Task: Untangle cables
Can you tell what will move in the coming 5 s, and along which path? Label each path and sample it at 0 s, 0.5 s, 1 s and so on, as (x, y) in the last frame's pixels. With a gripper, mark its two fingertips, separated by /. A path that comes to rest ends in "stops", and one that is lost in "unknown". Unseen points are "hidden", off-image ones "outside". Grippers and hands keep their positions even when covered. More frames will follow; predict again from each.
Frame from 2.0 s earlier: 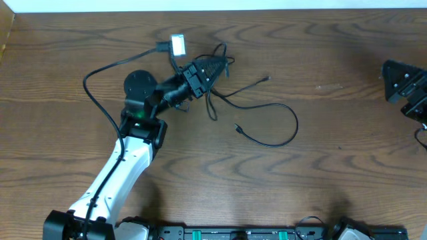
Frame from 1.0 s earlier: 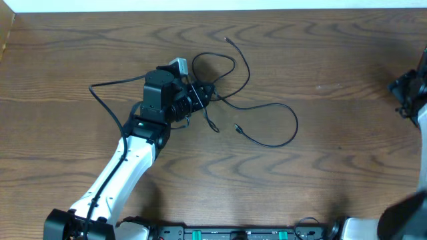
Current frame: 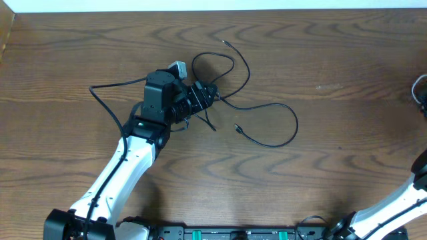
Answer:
white cable: (420, 89) (397, 73) (390, 70) (393, 82) (389, 96) stops
robot's left gripper: (202, 93)/(216, 87) (199, 96)/(214, 89) (199, 96)/(213, 89) (203, 90)/(204, 89) (225, 77)/(225, 76) (228, 81)/(228, 80) (227, 84)/(227, 83) (203, 114)/(215, 112) (172, 136)/(202, 134) (174, 109)/(202, 101) (147, 111)/(177, 100)
robot's right gripper: outside outside outside (424, 38)/outside outside (422, 7)/outside (333, 14)/(365, 15) (258, 58)/(282, 58) (253, 63)/(278, 63) (229, 86)/(254, 80) (208, 115)/(229, 101)

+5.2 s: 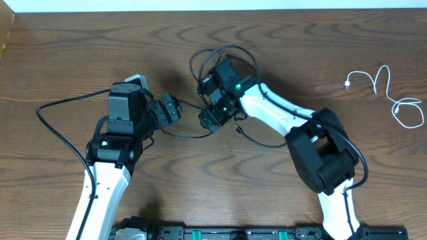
black cable: (232, 99) (236, 89) (257, 47) (398, 37) (403, 61) (404, 65) (404, 65) (404, 65) (404, 71) (403, 77) (402, 83)
robot's left gripper: (146, 110)/(176, 100) (146, 113)/(176, 102) (147, 123)/(175, 110) (147, 127)/(175, 112) (147, 127)/(175, 112) (147, 128)/(175, 113) (147, 127)/(175, 112) (147, 123)/(175, 109) (147, 124)/(175, 109) (146, 126)/(174, 111) (146, 128)/(174, 113)
robot's right gripper: (203, 125)/(223, 107) (224, 107)/(224, 107) (268, 8)/(268, 8) outside outside outside outside (412, 96)/outside outside outside outside

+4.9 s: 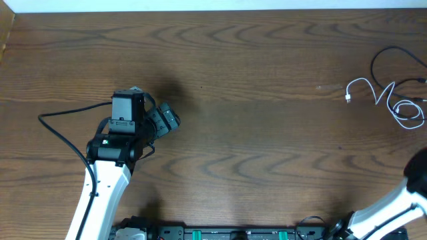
robot's right gripper: outside outside outside outside (388, 65)/outside (335, 117)/(374, 115) (326, 125)/(362, 124) (321, 128)/(356, 126) (312, 134)/(347, 132) stops

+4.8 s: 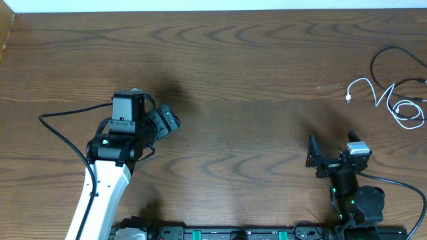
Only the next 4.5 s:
robot's left gripper: (146, 129)/(174, 115) (144, 129)/(173, 114) (129, 136)/(160, 124) (116, 146)/(148, 135) (113, 144)/(145, 135) (117, 138)/(150, 132) (118, 137)/(153, 134) stops

